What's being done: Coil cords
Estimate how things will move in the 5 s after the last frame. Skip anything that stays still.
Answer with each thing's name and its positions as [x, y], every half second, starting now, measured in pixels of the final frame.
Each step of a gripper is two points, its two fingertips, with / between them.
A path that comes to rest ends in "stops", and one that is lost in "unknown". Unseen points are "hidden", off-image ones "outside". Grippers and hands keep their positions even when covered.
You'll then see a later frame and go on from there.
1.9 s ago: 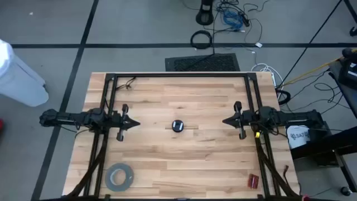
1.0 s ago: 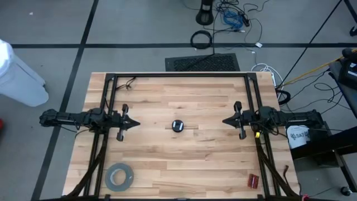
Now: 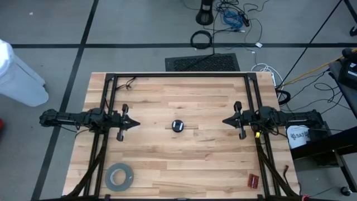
robot's right gripper: [222, 122]/[222, 122] [222, 122]/[222, 122] [222, 122]/[222, 122] [222, 122]/[222, 122] [222, 122]/[222, 122] [222, 122]/[222, 122] [222, 122]/[222, 122] [222, 122]/[222, 122] [222, 121]/[222, 121] [222, 121]/[222, 121] [227, 115]/[227, 115]

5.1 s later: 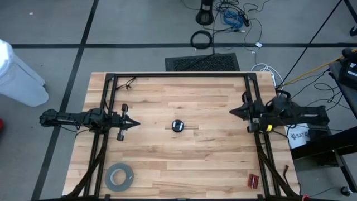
robot's left gripper: [140, 124]/[140, 125] [141, 122]/[141, 122] [140, 117]/[140, 118] [155, 120]/[155, 121] [165, 131]/[165, 132] [168, 131]/[167, 135] [169, 129]/[167, 133] [172, 124]/[169, 130] [175, 124]/[171, 128] stops
robot's right gripper: [228, 112]/[228, 112] [224, 100]/[224, 100] [209, 116]/[209, 116] [199, 130]/[199, 130] [196, 135]/[196, 135] [195, 130]/[195, 130] [193, 129]/[193, 129] [192, 129]/[192, 129] [190, 131]/[190, 131] stops

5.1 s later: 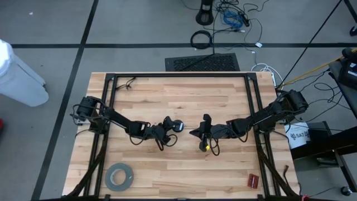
black spool of wire: [177, 126] [178, 126] [180, 127] [181, 128] [182, 128] [183, 129] [184, 133] [185, 135] [186, 137] stops
robot's left gripper: [176, 123]/[173, 126] [176, 125]/[173, 127] [176, 126]/[174, 127] [177, 126]/[176, 126] [177, 126]/[177, 126] [180, 128]/[180, 128] [180, 131]/[180, 131] [182, 135]/[182, 135] stops

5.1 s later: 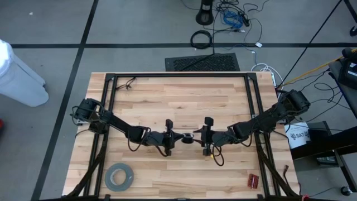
robot's left gripper: [184, 136]/[184, 136] [184, 137]/[184, 137] [186, 137]/[186, 137] [185, 137]/[184, 141] [178, 143]/[177, 149] [179, 141]/[179, 147] [180, 144]/[180, 149] [181, 142]/[181, 147] [182, 144]/[181, 149] [182, 144]/[182, 145] [182, 146]/[182, 146]

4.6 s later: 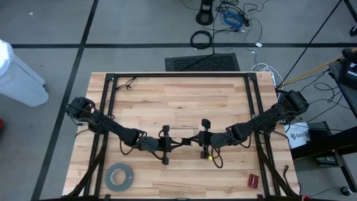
black spool of wire: [186, 142] [185, 144] [184, 146] [178, 154] [177, 150] [177, 146] [177, 147] [175, 157] stops
robot's left gripper: [182, 144]/[182, 145] [181, 146]/[181, 146] [179, 149]/[179, 149] [172, 156]/[172, 156] [171, 152]/[171, 152] [172, 150]/[172, 150] [171, 152]/[171, 152] [169, 161]/[169, 161] stops
robot's right gripper: [190, 139]/[190, 139] [191, 139]/[191, 136] [197, 141]/[197, 137] [196, 142]/[197, 138] [193, 154]/[193, 149] [189, 148]/[190, 139] [191, 147]/[193, 138] [190, 153]/[191, 145] [186, 156]/[187, 150] [187, 162]/[187, 155] [185, 161]/[185, 154]

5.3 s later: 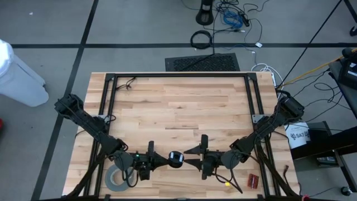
black spool of wire: [176, 159] [177, 157] [177, 159] [176, 158] [177, 153] [180, 141] [181, 146] [181, 151] [184, 155] [185, 155] [190, 157]
robot's left gripper: [170, 163]/[170, 163] [171, 161]/[171, 161] [171, 162]/[171, 162] [171, 162]/[171, 162] [171, 158]/[170, 161] [169, 154]/[170, 158] [171, 147]/[172, 152] [170, 174]/[169, 179] [171, 152]/[170, 156] [179, 150]/[179, 155] [178, 148]/[178, 153]
robot's right gripper: [184, 160]/[184, 153] [183, 159]/[183, 153] [183, 158]/[183, 154] [182, 157]/[182, 156] [182, 152]/[182, 152] [187, 137]/[187, 137] [185, 142]/[185, 142] [187, 149]/[187, 149] [189, 152]/[189, 152] [192, 152]/[192, 152] [196, 153]/[196, 153]

